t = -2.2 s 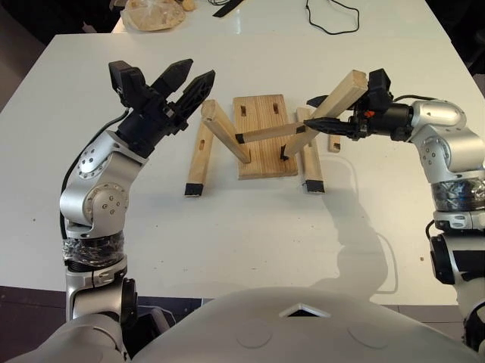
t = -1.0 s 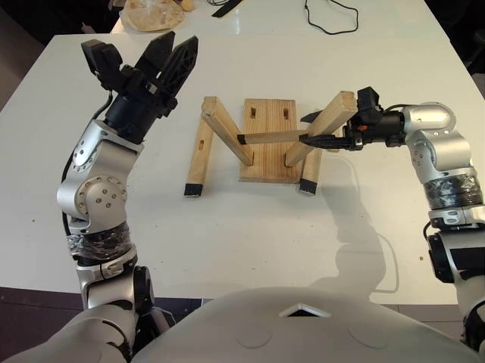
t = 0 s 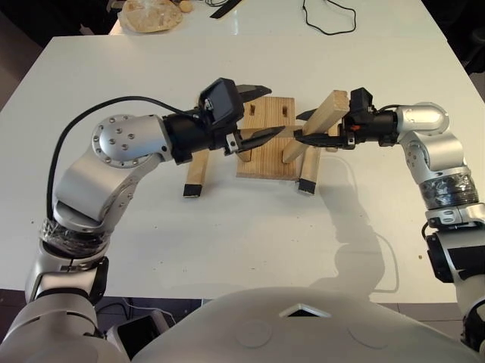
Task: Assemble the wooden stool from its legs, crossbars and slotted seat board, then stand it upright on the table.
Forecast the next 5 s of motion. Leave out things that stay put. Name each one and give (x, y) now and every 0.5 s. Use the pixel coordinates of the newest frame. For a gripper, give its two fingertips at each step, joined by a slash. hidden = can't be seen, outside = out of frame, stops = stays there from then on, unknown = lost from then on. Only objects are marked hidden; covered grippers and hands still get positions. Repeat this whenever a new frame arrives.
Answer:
wooden stool leg: (224, 129) (216, 125) (214, 123) (214, 121) (214, 120) (215, 119) (224, 118) (228, 116) stops
wooden stool leg: (315, 127) (308, 127) (306, 127) (304, 126) (302, 125) (303, 123) (312, 121) (314, 120) (311, 121) (313, 116) (312, 111)
short wooden crossbar: (268, 134) (261, 132) (258, 132) (258, 132) (258, 131) (259, 129) (267, 127) (270, 127) (268, 127) (269, 124) (269, 122)
left gripper: (272, 91)/(286, 127) (270, 113)/(283, 140) (268, 116)/(280, 142) (269, 118)/(280, 144) (268, 112)/(280, 138) (239, 104)/(255, 124) (176, 100)/(199, 107) (159, 97)/(178, 96) (203, 92)/(208, 94) (173, 88)/(178, 88) (158, 86)/(163, 86)
right gripper: (296, 117)/(295, 138) (289, 117)/(289, 138) (285, 118)/(285, 138) (284, 118)/(283, 138) (282, 116)/(281, 137) (292, 111)/(289, 134) (323, 101)/(313, 129) (335, 100)/(325, 121) (326, 106)/(321, 108) (360, 93)/(355, 94) (376, 86)/(371, 86)

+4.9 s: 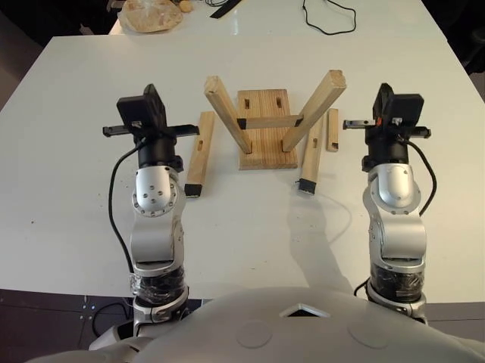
slotted wooden seat board: (265, 129) (261, 130) (260, 130) (260, 130) (260, 130) (259, 130) (259, 141) (260, 157) (265, 160) (267, 159) (262, 155)
wooden stool leg: (229, 116) (225, 117) (224, 117) (224, 117) (224, 117) (222, 117) (210, 114) (197, 112) (203, 116) (204, 107) (237, 82)
wooden stool leg: (314, 111) (306, 112) (305, 112) (305, 112) (305, 112) (303, 113) (276, 135) (243, 163) (250, 167) (238, 163) (212, 122)
short wooden crossbar: (270, 122) (265, 123) (264, 123) (264, 123) (264, 123) (262, 124) (242, 130) (219, 138) (225, 142) (221, 136) (226, 107)
wooden stool leg: (201, 154) (201, 154) (201, 154) (201, 154) (201, 154) (201, 154) (199, 153) (196, 153) (196, 153) (196, 153) (189, 150)
wooden stool leg: (313, 152) (313, 152) (313, 152) (313, 152) (313, 152) (313, 152) (317, 153) (323, 155) (330, 157) stops
short wooden crossbar: (334, 130) hidden (334, 130) (334, 130) (334, 130) (334, 130) (338, 131) (344, 133) stops
left gripper: (149, 84)/(153, 84) (197, 95)/(201, 95) (164, 48)/(169, 48) (208, 17)/(214, 17) (223, 10)/(229, 12) (198, 91)/(202, 94) (204, 166)/(207, 168) (229, 197)/(230, 200) (236, 204)/(238, 207) (253, 204)/(254, 207) (239, 175)/(240, 178)
right gripper: (387, 83)/(383, 83) (330, 98)/(325, 100) (336, 32)/(331, 33) (309, 5)/(304, 5) (301, 2)/(297, 4) (293, 69)/(291, 72) (267, 133)/(267, 137) (249, 152)/(249, 156) (276, 107)/(275, 110) (270, 114)/(269, 118) (283, 131)/(282, 134)

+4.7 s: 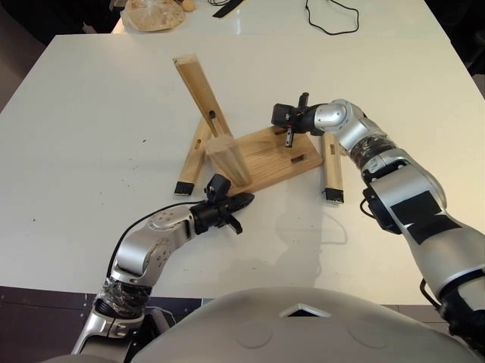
slotted wooden seat board: (268, 157) (258, 154) stops
wooden stool leg: (204, 101) (258, 70) (287, 76) stops
wooden stool leg: (230, 160) (201, 96) (219, 82) stops
short wooden crossbar: (219, 132) (231, 91) (253, 88) stops
wooden stool leg: (196, 153) (184, 149) stops
short wooden crossbar: (346, 134) (346, 134) (346, 134) (346, 134) (346, 133) (343, 132) (339, 132) (336, 131) (336, 131) (338, 130) hidden
left gripper: (252, 194)/(254, 197) (230, 162)/(231, 165) (228, 153)/(230, 156) (211, 146)/(214, 148) (204, 143)/(207, 145) (203, 143)/(206, 145) (204, 143)/(207, 145) (205, 144)/(208, 145) (205, 144)/(208, 145) (174, 129)/(177, 129) (105, 52)/(110, 52)
right gripper: (272, 119)/(271, 122) (289, 138)/(289, 141) (291, 157)/(290, 160) (328, 113)/(327, 116) (345, 114)/(337, 121) (349, 133)/(334, 143) (352, 137)/(337, 146) (356, 141)/(340, 148) (351, 137)/(336, 142) (345, 139)/(337, 143) (377, 47)/(370, 48)

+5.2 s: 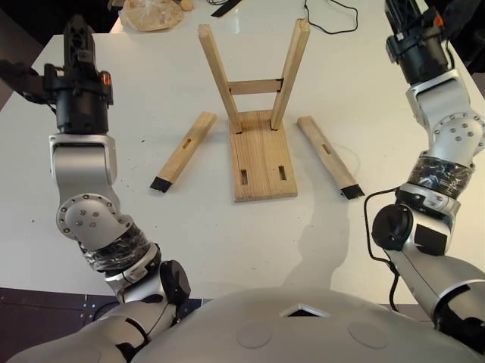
wooden stool leg: (184, 151) (184, 151) (184, 151) (184, 151) (184, 151) (184, 151) (185, 151) (192, 152) (199, 153) (206, 154) (209, 153)
short wooden crossbar: hidden hidden (291, 25) (279, 49) (257, 80) (192, 114) (142, 140) (152, 132) (163, 125) (182, 140) (192, 135)
left gripper: (75, 15)/(80, 15) (149, 6)/(159, 6) (214, 0)/(230, 0) (238, 0)/(255, 0) (230, 11)/(244, 11) (173, 64)/(186, 66) (131, 106)/(143, 109) (147, 99)/(158, 104) (163, 91)/(173, 99) (187, 109)/(196, 117) (197, 104)/(205, 113)
right gripper: (394, 0)/(386, 0) (347, 28)/(340, 35) (320, 54)/(313, 65) (314, 77)/(308, 89) (311, 92)/(306, 104) (333, 70)/(323, 74) (355, 53)/(339, 52) (371, 56)/(352, 56) (386, 60)/(365, 61) (394, 67)/(372, 68) (396, 71)/(373, 72)

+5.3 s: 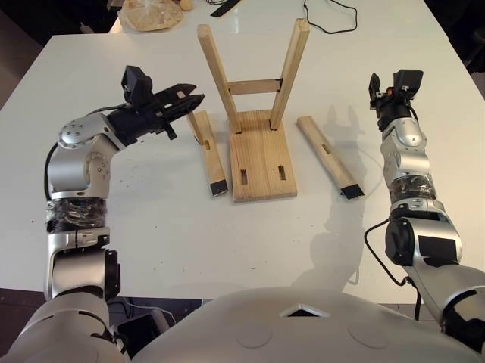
wooden stool leg: (209, 153) (210, 153) (198, 157) (198, 157) (197, 158) (197, 158) (197, 158) (199, 158) (201, 157) (204, 162) (203, 172)
short wooden crossbar: (192, 119) (208, 119) (205, 140) (202, 143) (200, 147) (198, 147) (177, 135) (177, 132) (185, 131) (191, 139) (194, 148)
left gripper: (196, 86)/(205, 95) (214, 89)/(221, 98) (209, 112)/(216, 120) (206, 115)/(213, 123) (204, 120)/(210, 130) (198, 123)/(205, 132) (177, 111)/(184, 121) (180, 107)/(186, 119) (189, 107)/(195, 119) (198, 117)/(202, 130) (204, 127)/(207, 139)
right gripper: (396, 72)/(374, 73) (391, 80)/(370, 81) (394, 83)/(373, 84) (394, 85)/(373, 85) (395, 88)/(373, 89) (394, 91)/(373, 92) (393, 92)/(372, 92) (392, 96)/(371, 97) (391, 102)/(370, 102) (392, 105)/(372, 106) (392, 114)/(372, 115)

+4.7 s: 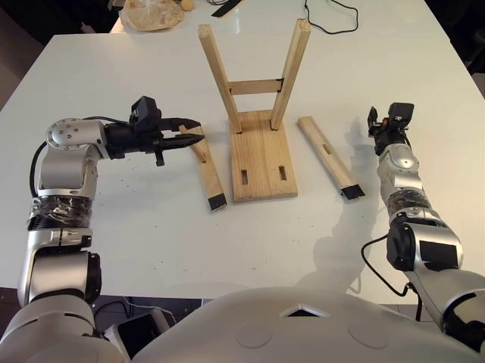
wooden stool leg: (205, 166) (202, 177) (203, 175) (204, 176) (204, 180) (202, 177) (201, 175) stops
short wooden crossbar: (193, 144) (194, 150) (197, 150) (195, 153) (189, 158) (187, 155) (186, 153) (186, 152) (187, 152) (189, 152) (191, 152)
left gripper: (201, 124)/(205, 137) (206, 129)/(208, 141) (210, 130)/(213, 142) (204, 134)/(209, 149) (183, 137)/(195, 155) (163, 110)/(178, 115) (144, 83)/(162, 74) (146, 96)/(168, 85) (162, 137)/(188, 130) (179, 178)/(209, 175) (197, 184)/(221, 182)
right gripper: (393, 106)/(373, 107) (391, 120)/(372, 120) (393, 120)/(374, 120) (397, 121)/(378, 121) (405, 125)/(386, 124) (404, 125)/(385, 124) (404, 125)/(385, 124) (405, 126)/(386, 125) (407, 128)/(388, 127) stops

